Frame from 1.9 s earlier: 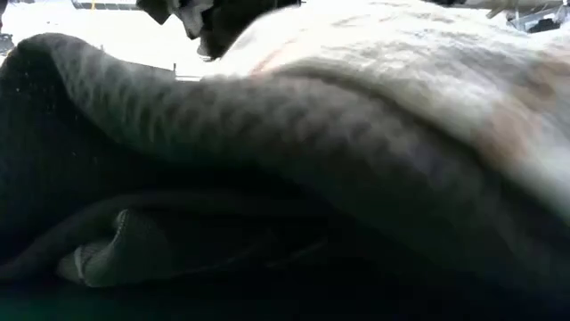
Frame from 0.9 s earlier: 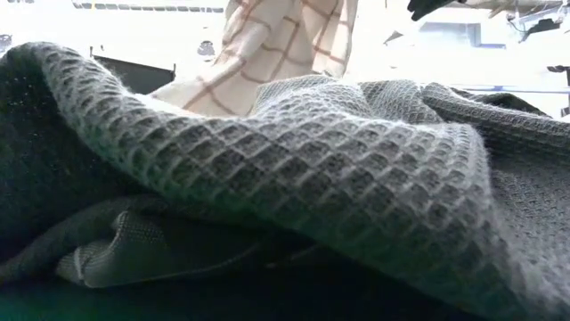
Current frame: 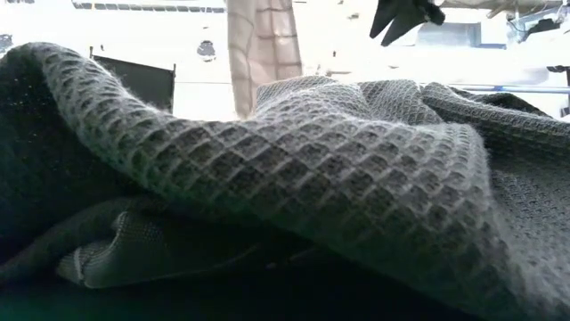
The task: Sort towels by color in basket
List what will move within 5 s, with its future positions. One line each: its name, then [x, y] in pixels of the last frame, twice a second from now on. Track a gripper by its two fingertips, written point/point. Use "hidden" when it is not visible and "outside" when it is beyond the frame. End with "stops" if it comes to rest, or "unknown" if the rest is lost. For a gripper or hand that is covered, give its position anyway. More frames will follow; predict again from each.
cream plaid towel: [265, 49] [250, 56] [236, 63] [213, 72] [205, 82] [224, 90] [217, 102] [213, 115] [216, 130] [218, 144] [218, 150]
robot's left gripper: outside outside outside outside outside outside [250, 36]/[251, 35] [247, 70]/[247, 70] [253, 123]/[253, 123] [232, 134]/[232, 134] [228, 138]/[233, 138]
robot's right gripper: [367, 49]/[379, 56] [358, 56]/[370, 64] [359, 25]/[370, 37] [365, 8]/[377, 23] [365, 11]/[377, 24] [361, 16]/[373, 29] [361, 13]/[373, 26] [350, 10]/[362, 23] outside/[363, 11] stops

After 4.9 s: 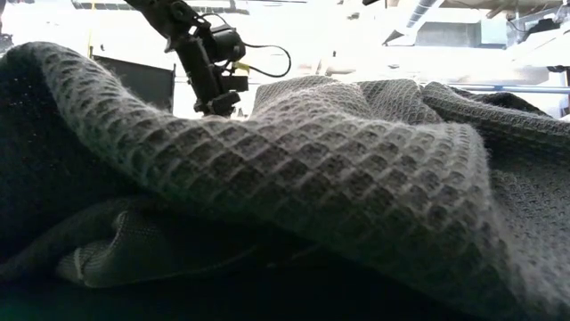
robot's left gripper: [230, 139]/[233, 140] [237, 101]/[245, 95] [210, 123]/[212, 117] [233, 156]/[238, 155] [228, 187]/[234, 188] [235, 116]/[239, 115] [166, 65]/[168, 52] [71, 107]/[73, 98] [48, 177]/[56, 174] [81, 159]/[81, 159] outside
robot's right gripper: outside/[363, 12] [353, 3]/[364, 17] [354, 14]/[365, 26] [353, 4]/[364, 18] [353, 1]/[365, 17] [359, 13]/[370, 27] [334, 47]/[340, 59] [337, 41]/[344, 51] [351, 3]/[356, 16] outside/[367, 7] outside/[357, 3]

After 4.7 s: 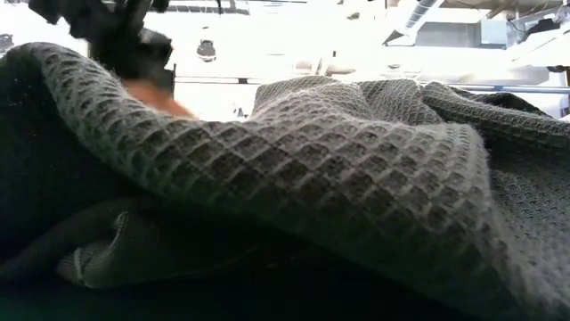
orange towel: [160, 129] [224, 87] [267, 69] [279, 65] [306, 62] [343, 58] hidden hidden hidden hidden hidden
robot's left gripper: [185, 81]/[185, 80] outside outside outside outside outside outside outside outside outside outside
robot's right gripper: outside/[367, 7] outside outside/[289, 5] outside outside outside [363, 68]/[364, 68] [374, 128]/[374, 128] [383, 167]/[383, 167] [389, 171]/[392, 171] [404, 109]/[413, 113]

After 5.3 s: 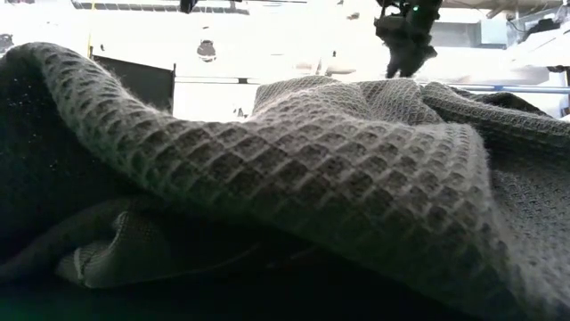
robot's left gripper: outside outside outside outside outside outside outside outside outside [277, 19]/outside [309, 20]/outside
robot's right gripper: [383, 86]/[394, 92] [385, 178]/[395, 180] [371, 146]/[381, 150] [343, 141]/[353, 144] [360, 197]/[370, 198] [373, 125]/[385, 129] [363, 186]/[378, 196] [356, 134]/[368, 146] [357, 70]/[365, 84] [369, 48]/[372, 68] [411, 33]/[411, 53]

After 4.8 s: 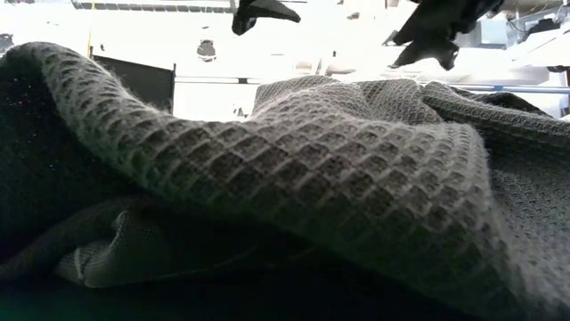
gray waffle towel: [298, 169] [298, 169] [298, 169] [298, 169] [298, 169] [298, 170] [298, 170] [298, 170] [298, 173] [298, 180] [329, 165]
dark gray checked towel: [454, 125] [454, 125] [454, 125] [454, 125] [454, 125] [454, 125] [454, 125] [454, 125] [452, 124] [436, 116] [396, 91]
robot's left gripper: [301, 19]/outside [313, 12]/outside [296, 15]/outside [319, 95]/[328, 69] [318, 166]/[325, 154] [316, 133]/[316, 133] [302, 140]/[311, 121] [279, 177]/[279, 161] [286, 166]/[286, 166] [312, 105]/[312, 105] [345, 30]/[345, 30]
robot's right gripper: [394, 49]/[395, 69] [445, 24]/[437, 50] [517, 35]/[494, 64] [473, 40]/[462, 66] [467, 45]/[458, 70] [472, 58]/[464, 80] [465, 56]/[460, 79] [461, 54]/[456, 78] [461, 55]/[456, 78] [461, 55]/[456, 78] [449, 41]/[444, 67]

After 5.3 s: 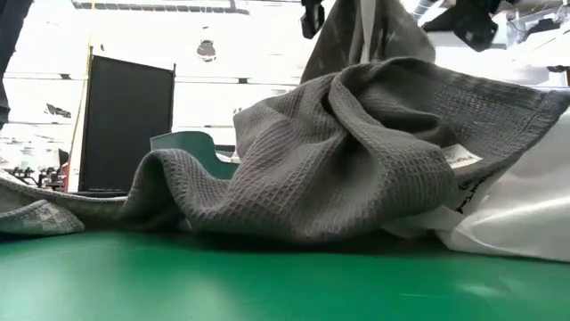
dark gray checked towel: [372, 76] [380, 56] [379, 61] [372, 65] [373, 62] [399, 51] [400, 49] [389, 49] [371, 49] [413, 54] [463, 58]
robot's left gripper: outside outside outside outside outside outside outside outside outside [284, 0]/outside outside
robot's right gripper: [425, 4]/[420, 34] outside outside outside/[359, 25] [342, 6]/[344, 14] outside/[372, 1] outside outside outside [387, 35]/[388, 35] outside

